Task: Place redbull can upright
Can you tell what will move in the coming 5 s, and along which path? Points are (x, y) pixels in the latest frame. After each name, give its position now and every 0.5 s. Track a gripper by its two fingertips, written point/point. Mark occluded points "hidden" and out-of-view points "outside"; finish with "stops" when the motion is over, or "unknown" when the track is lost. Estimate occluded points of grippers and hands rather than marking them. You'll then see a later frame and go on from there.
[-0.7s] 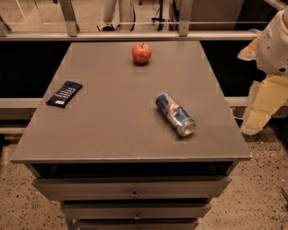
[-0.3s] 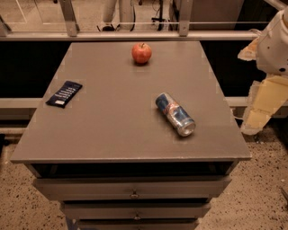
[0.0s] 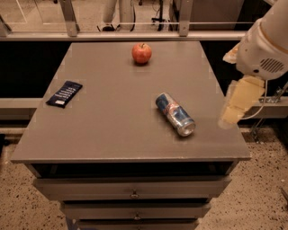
Red Bull can: (176, 115) (176, 115) (176, 115) (176, 115) (177, 114) (179, 111) (182, 106) (175, 92) (172, 80) (179, 81) (189, 87)
robot gripper: (223, 125)/(224, 59) (199, 124)/(210, 67) (174, 123)/(195, 76) (156, 122)/(185, 85) (158, 120)/(184, 95) (163, 115)/(182, 101) (168, 109)/(182, 97) (160, 92)/(169, 83) (158, 79)/(163, 70) (167, 80)/(170, 71) (179, 89)/(184, 72)

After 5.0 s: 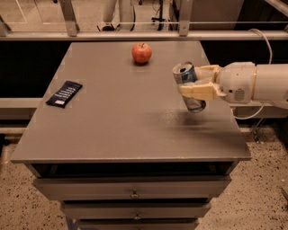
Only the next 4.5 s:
Red Bull can: (189, 87) (191, 90) (192, 92) (193, 94) (193, 94) (193, 94) (205, 96) (224, 100) (229, 102) (229, 101)
robot gripper: (179, 89)/(184, 72) (181, 93)/(188, 75) (183, 96)/(191, 79) (184, 98)/(193, 81) (184, 98)/(193, 81) (184, 98)/(193, 81) (194, 99)/(206, 84) (211, 103)/(229, 87) (222, 113)/(246, 88) (227, 120)/(253, 89)

